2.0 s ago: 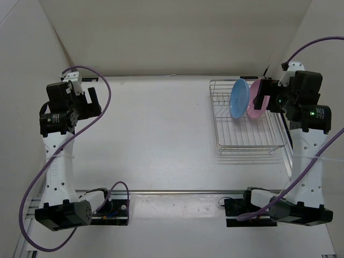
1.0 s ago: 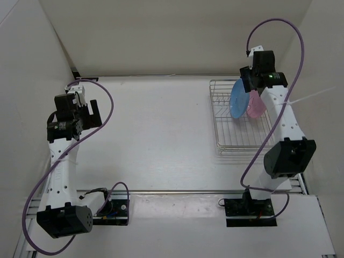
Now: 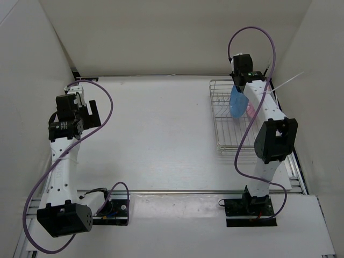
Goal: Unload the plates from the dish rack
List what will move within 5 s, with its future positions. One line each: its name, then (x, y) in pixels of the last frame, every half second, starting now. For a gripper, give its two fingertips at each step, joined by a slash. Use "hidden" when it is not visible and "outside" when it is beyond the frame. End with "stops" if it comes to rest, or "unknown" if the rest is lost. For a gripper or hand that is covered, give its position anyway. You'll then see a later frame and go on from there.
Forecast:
blue plate: (239, 98) (239, 98) (242, 93) (247, 81) (219, 101) (206, 115) (206, 116) (208, 118) (174, 99) (145, 109) (145, 112)
robot's left gripper: (76, 123)/(96, 120) (76, 123)/(96, 120) (76, 123)/(96, 120) (78, 122)/(98, 119) (130, 98)/(145, 102) (175, 108)/(184, 117) (185, 103)/(186, 104) (189, 107)/(190, 107) (162, 96)/(163, 96) (128, 113)/(128, 113) (124, 116)/(133, 113)
robot's right gripper: (246, 88)/(249, 87) (250, 87)/(251, 87) (254, 83)/(254, 83) (268, 65)/(268, 65) (240, 89)/(240, 89) (223, 99)/(223, 99) (222, 99)/(222, 99) (225, 102)/(225, 102) (237, 95)/(248, 92) (249, 92)/(262, 90) (252, 93)/(271, 90)

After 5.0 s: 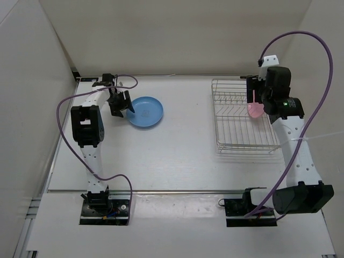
pink plate: (259, 98) (259, 98) (259, 98) (259, 98) (261, 94) (264, 78) (228, 96) (210, 113) (209, 112) (183, 104) (148, 99)
robot's left gripper: (123, 116)/(134, 112) (105, 107)/(122, 107) (85, 120)/(105, 121) (82, 120)/(101, 120) (82, 120)/(102, 120) (89, 103)/(108, 104) (162, 90)/(173, 99) (186, 98)/(195, 107) (191, 101)/(192, 102) (171, 96)/(172, 97) (127, 110)/(128, 109)
robot's right gripper: (252, 93)/(271, 91) (260, 96)/(273, 93) (266, 93)/(273, 91) (271, 92)/(272, 92) (278, 85)/(278, 85) (286, 72)/(286, 72) (236, 95)/(236, 95) (229, 99)/(229, 99) (229, 99)/(229, 99) (230, 101)/(242, 95) (236, 99)/(249, 94)

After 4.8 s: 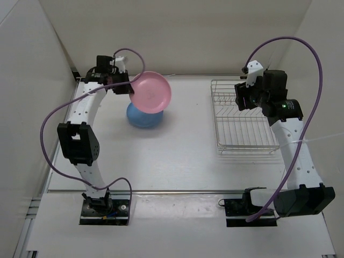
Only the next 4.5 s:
pink plate: (150, 92) (145, 109) (145, 105) (145, 107) (145, 108) (145, 110) stops
robot's left gripper: (133, 93)/(134, 93) (130, 112)/(130, 112) (130, 108)/(131, 108) (130, 110)/(131, 110) (131, 112)/(131, 112) (130, 112)/(132, 110) (129, 110)/(139, 105) (128, 104)/(141, 101) (124, 107)/(138, 104) (76, 103)/(94, 99)
robot's right gripper: (236, 100)/(249, 95) (236, 99)/(249, 94) (236, 99)/(249, 94) (236, 101)/(248, 95) (235, 101)/(247, 96) (235, 102)/(247, 96) (235, 102)/(247, 97) (236, 103)/(248, 98) (235, 104)/(249, 98) (265, 110)/(286, 112)

